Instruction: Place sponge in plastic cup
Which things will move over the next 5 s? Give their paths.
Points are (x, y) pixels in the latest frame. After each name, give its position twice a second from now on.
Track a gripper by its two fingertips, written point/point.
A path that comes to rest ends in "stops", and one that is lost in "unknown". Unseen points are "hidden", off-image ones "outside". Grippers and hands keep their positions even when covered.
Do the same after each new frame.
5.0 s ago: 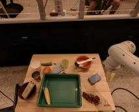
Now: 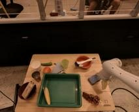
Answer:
blue sponge: (94, 79) (94, 78) (94, 78) (94, 77) (94, 76) (94, 76) (94, 76) (95, 77) (95, 80) stops
robot's right gripper: (103, 89)/(97, 75) (103, 89)/(97, 76) (103, 89)/(96, 76) (102, 89)/(96, 76) (102, 88)/(96, 75) (101, 88)/(96, 75) (101, 88)/(96, 75) (103, 88)/(97, 75) (102, 87)/(96, 74) (100, 86)/(94, 74) (97, 83)/(95, 79)

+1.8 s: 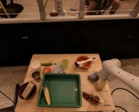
blue sponge: (94, 77) (94, 76) (94, 76) (94, 76) (96, 80) (95, 80) (95, 80) (94, 79) (93, 77) (91, 76) (90, 74)
robot's right gripper: (102, 88)/(96, 75) (101, 88)/(96, 75) (101, 88)/(96, 75) (102, 88)/(97, 75) (102, 87)/(97, 74) (101, 87)/(95, 74) (98, 84)/(95, 77) (97, 81)/(96, 80) (96, 80)/(96, 79) (97, 76)/(97, 76) (97, 73)/(96, 72)

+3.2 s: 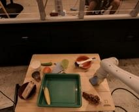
blue sponge: (95, 80) (93, 79) (92, 77) (90, 75) (89, 73) (87, 71) (86, 69) (84, 67) (83, 66) (81, 64) (80, 62)
robot's right gripper: (97, 83)/(95, 79) (97, 81)/(96, 80) (97, 79)/(97, 78) (97, 75)/(97, 75) (96, 72)/(96, 71) (94, 69)/(94, 69) (92, 67)/(92, 66) (90, 65)/(89, 64) (87, 63)/(87, 63) (84, 62)/(84, 61) (82, 61)/(81, 60)

